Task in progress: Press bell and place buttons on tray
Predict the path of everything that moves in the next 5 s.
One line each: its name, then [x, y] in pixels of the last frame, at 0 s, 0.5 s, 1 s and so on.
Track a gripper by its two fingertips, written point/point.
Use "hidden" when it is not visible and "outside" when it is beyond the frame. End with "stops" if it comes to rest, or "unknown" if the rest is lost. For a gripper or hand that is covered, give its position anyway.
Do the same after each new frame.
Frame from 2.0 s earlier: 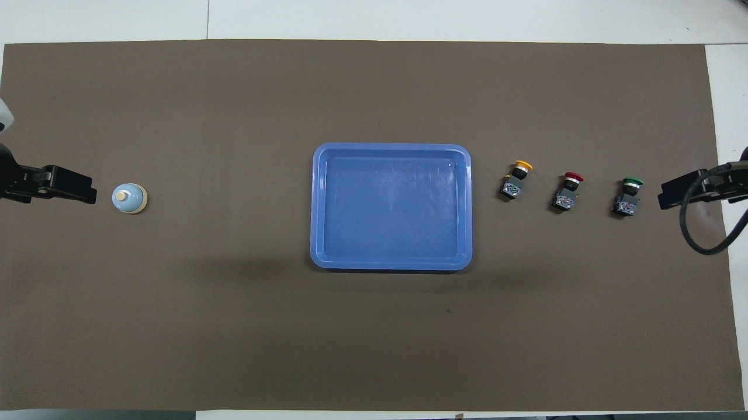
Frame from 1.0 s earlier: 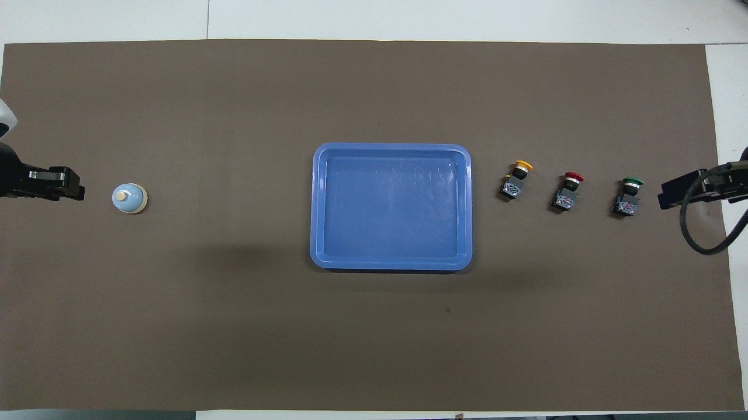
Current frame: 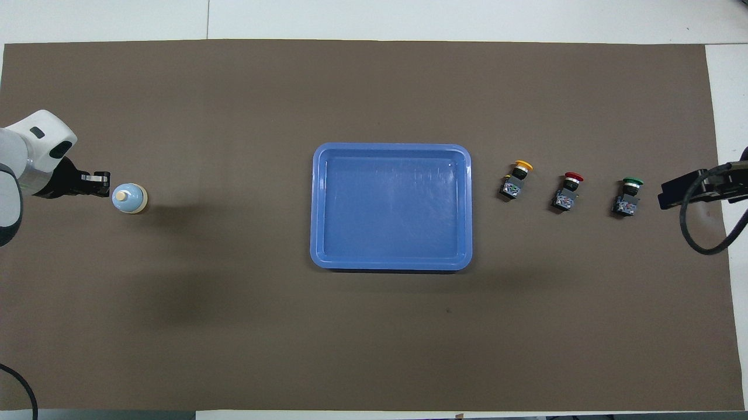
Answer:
robot's left gripper: [100, 190]/[99, 190] [116, 194]/[116, 194] [117, 193]/[96, 194] [87, 209]/[33, 211] [101, 219]/[46, 218] [94, 210]/[38, 210] [101, 208]/[44, 206] [111, 208]/[54, 206] [109, 199]/[51, 198] [105, 193]/[46, 194] [97, 193]/[36, 194]
robot's right gripper: [730, 195]/[665, 201] [730, 195]/[665, 201] [730, 195]/[665, 201] [730, 195]/[665, 201] [730, 195]/[665, 201] [730, 195]/[665, 201] [729, 194]/[664, 201] [696, 189]/[635, 195] [599, 183]/[549, 177] [551, 184]/[510, 172] [532, 188]/[494, 173]

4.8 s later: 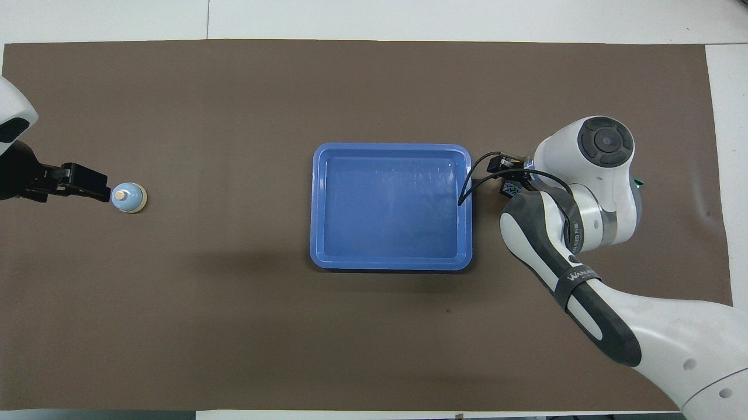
yellow push button: [515, 180] [515, 180] hidden hidden hidden hidden hidden [429, 213] stops
robot's right gripper: [536, 189]/[497, 174] [524, 186]/[498, 176] [519, 182]/[503, 176] [460, 182]/[440, 183] [441, 205]/[424, 208] [436, 216]/[418, 220] [489, 194]/[446, 197] [596, 175]/[552, 164] [597, 194]/[557, 181] [583, 202]/[553, 192] [571, 199]/[553, 193]

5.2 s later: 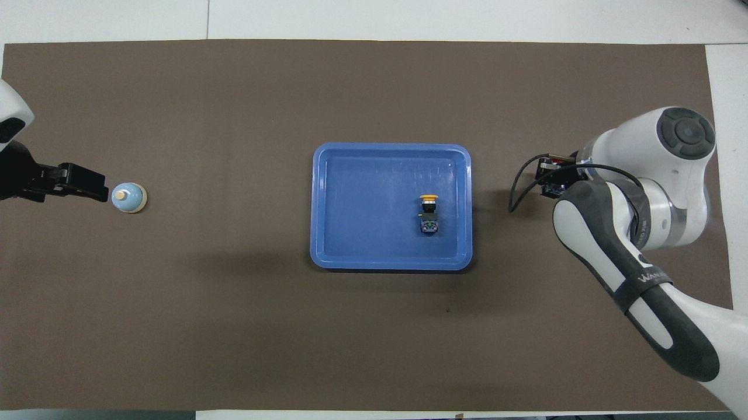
red push button: [553, 175] hidden hidden hidden [393, 204] stops
green push button: hidden [628, 197] [628, 197] [628, 197] [628, 197] hidden [628, 197] [628, 197] [627, 196] [604, 181] [557, 153]
robot's right gripper: [559, 183]/[540, 179] [475, 174]/[453, 172] [404, 199]/[384, 200] [402, 207]/[383, 209] [462, 181]/[418, 174] [607, 162]/[559, 150] [677, 195]/[632, 184] [653, 212]/[613, 202] [636, 211]/[617, 207] [622, 193]/[603, 190] [515, 175]/[494, 173]

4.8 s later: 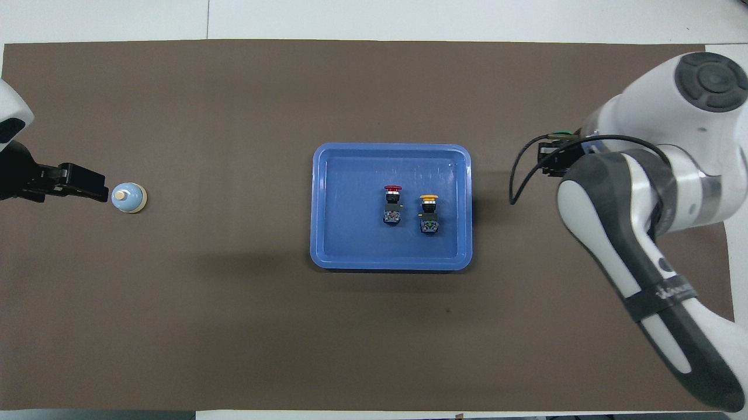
green push button: [557, 153] hidden hidden hidden [356, 213] stops
robot's left gripper: [97, 193]/[36, 194] [97, 193]/[36, 194] [97, 193]/[36, 194] [97, 193]/[36, 194] [97, 193]/[36, 194] [97, 193]/[36, 194] [97, 193]/[36, 194] [96, 193]/[36, 194] [80, 191]/[21, 195] [74, 191]/[70, 191] [102, 190]/[102, 190]
robot's right gripper: [565, 170]/[544, 168] [434, 194]/[414, 193] [369, 211]/[351, 211] [368, 225]/[350, 225] [387, 219]/[348, 215] [494, 167]/[446, 157] [599, 153]/[546, 153] [685, 171]/[626, 176] [717, 198]/[656, 204] [721, 191]/[660, 197] [730, 188]/[666, 194]

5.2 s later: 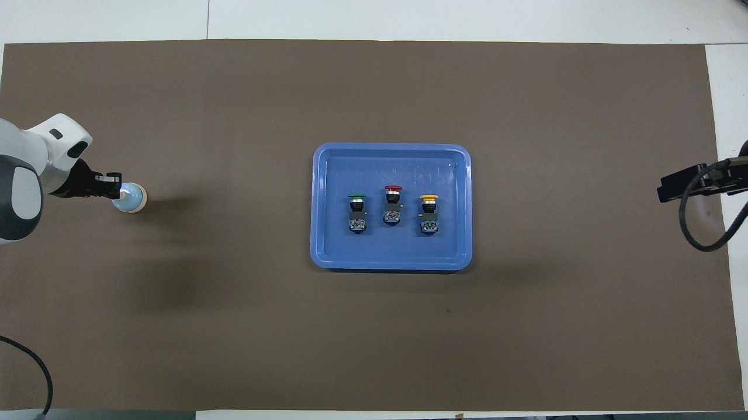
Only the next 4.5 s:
robot's left gripper: [110, 192]/[109, 192] [118, 192]/[105, 193] [87, 199]/[34, 202] [76, 222]/[18, 223] [82, 201]/[21, 198] [83, 201]/[23, 199] [83, 196]/[22, 193] [78, 189]/[16, 186] stops

